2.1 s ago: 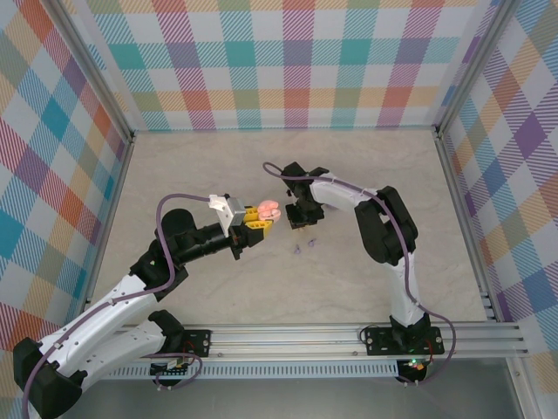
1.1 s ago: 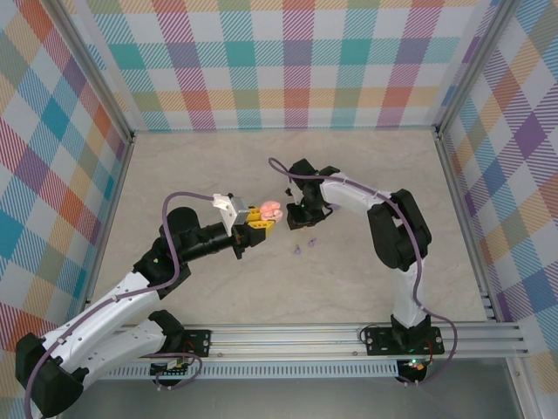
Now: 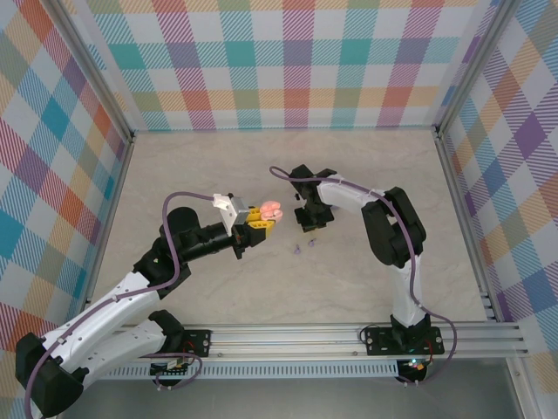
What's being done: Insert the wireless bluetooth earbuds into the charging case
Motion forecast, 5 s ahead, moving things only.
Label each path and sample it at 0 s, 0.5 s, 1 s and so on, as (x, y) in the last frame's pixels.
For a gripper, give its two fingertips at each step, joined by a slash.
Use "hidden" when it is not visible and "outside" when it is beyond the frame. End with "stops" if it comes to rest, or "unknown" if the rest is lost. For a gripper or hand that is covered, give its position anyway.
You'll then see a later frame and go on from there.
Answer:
robot's right gripper: (308, 230)/(313, 228) (316, 229)/(321, 227) (313, 221)/(327, 221) (315, 221)/(329, 225) (320, 223)/(329, 226) (324, 224)/(328, 225) (324, 230)/(331, 230) (319, 222)/(330, 221) stops

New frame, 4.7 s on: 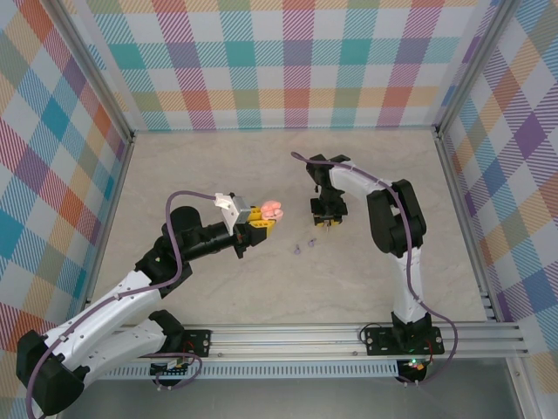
pink charging case: (272, 211) (272, 211) (273, 210) (275, 209) (279, 211) (283, 213) (289, 212) (293, 208) (295, 206) stops
robot's left gripper: (270, 216)/(274, 222) (270, 216)/(274, 222) (271, 215)/(274, 221) (275, 213)/(278, 217) (277, 217)/(280, 222) (282, 217)/(285, 222) (288, 216)/(291, 221) (293, 212)/(296, 217) (296, 209)/(299, 214) stops
robot's right gripper: (321, 225)/(330, 224) (322, 225)/(328, 225) (323, 225)/(328, 225) (322, 219)/(327, 219) (318, 203)/(323, 204) (312, 191)/(317, 191) (307, 191)/(311, 190) (297, 197)/(301, 195) stops

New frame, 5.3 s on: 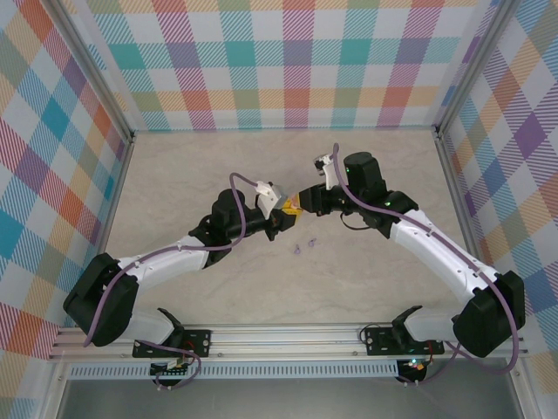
pink charging case: (295, 203) (295, 203) (296, 203) (300, 204) (304, 206) (306, 206) (308, 207) (309, 207) (305, 203) (299, 191) (293, 178)
robot's left gripper: (298, 207)/(301, 211) (298, 207)/(301, 211) (298, 207)/(301, 212) (297, 206)/(300, 210) (300, 208)/(302, 213) (304, 211)/(305, 216) (306, 211)/(307, 216) (307, 211)/(308, 216) (304, 206)/(306, 211) (289, 177)/(293, 179) (284, 166)/(288, 166)
robot's right gripper: (296, 197)/(301, 196) (295, 200)/(302, 197) (295, 200)/(305, 196) (314, 190)/(326, 188) (320, 195)/(327, 194) (312, 198)/(317, 196) (309, 199)/(313, 198) (311, 197)/(316, 195) (317, 194)/(323, 193) (334, 200)/(343, 199) (336, 209)/(346, 208)

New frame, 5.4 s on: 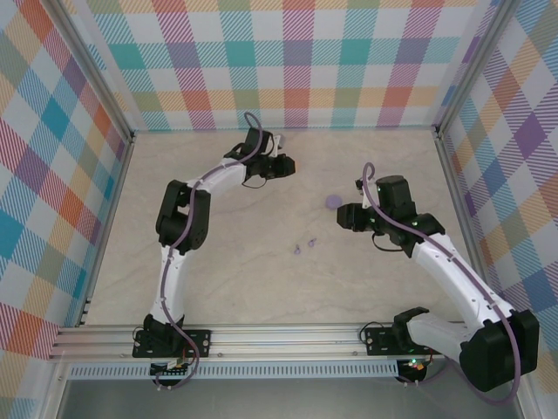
purple charging case: (333, 202) (333, 202) (333, 202) (333, 202) hidden (333, 202) (333, 202) (333, 202) (333, 202) (319, 210) (307, 216)
robot's left gripper: (289, 169)/(293, 169) (284, 170)/(288, 169) (281, 172)/(290, 168) (266, 172)/(282, 169) (233, 181)/(251, 178) (226, 215)/(245, 213) (223, 224)/(242, 222) (222, 227)/(242, 224) stops
robot's right gripper: (337, 214)/(347, 213) (338, 217)/(348, 217) (338, 217)/(348, 217) (339, 220)/(353, 220) (334, 213)/(353, 213) (325, 205)/(348, 203) (323, 202)/(345, 200) (322, 201)/(341, 199) (325, 202)/(339, 201) (310, 209)/(324, 208) (295, 219)/(311, 215)

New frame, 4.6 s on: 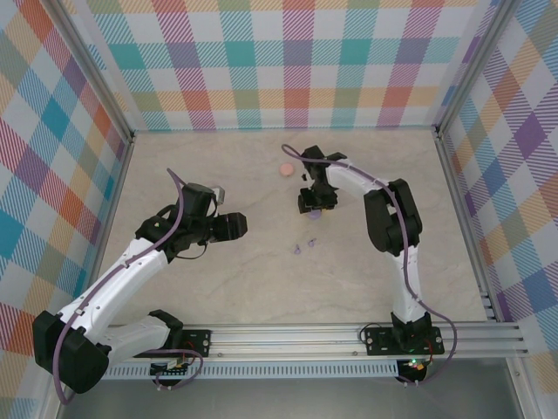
purple charging case: (315, 212) (305, 217) (304, 217) (304, 217) (303, 217) (301, 216) (298, 218) (296, 219) stops
robot's left gripper: (223, 228)/(243, 225) (226, 228)/(246, 226) (250, 214)/(269, 212) (281, 200)/(293, 197) (293, 204)/(302, 201) (292, 210)/(298, 208) (285, 221)/(292, 219) (285, 229)/(293, 228) (284, 227)/(293, 225) (284, 205)/(295, 204) (287, 215)/(295, 213)
robot's right gripper: (305, 212)/(319, 210) (293, 219)/(311, 215) (301, 219)/(320, 215) (309, 225)/(316, 225) (310, 226)/(316, 226) (310, 224)/(315, 224) (308, 219)/(314, 220) (305, 216)/(312, 216) (303, 215)/(312, 215) (309, 221)/(317, 221) (304, 224)/(309, 225)

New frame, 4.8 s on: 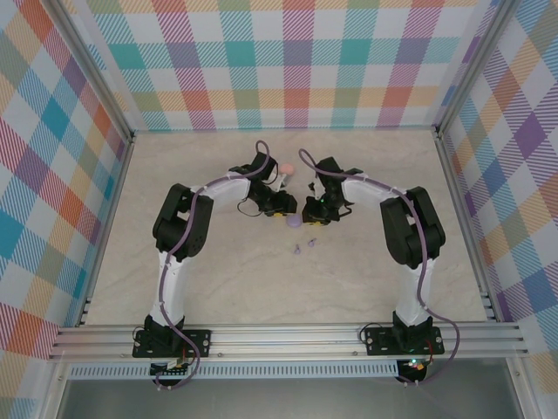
robot's left gripper: (286, 214)/(295, 212) (286, 219)/(294, 217) (284, 222)/(293, 220) (287, 210)/(293, 209) (283, 216)/(286, 215) (283, 220)/(286, 219) (277, 228)/(281, 227) (267, 221)/(277, 219) (272, 231)/(285, 225) (280, 229)/(292, 223) (283, 234)/(294, 228)

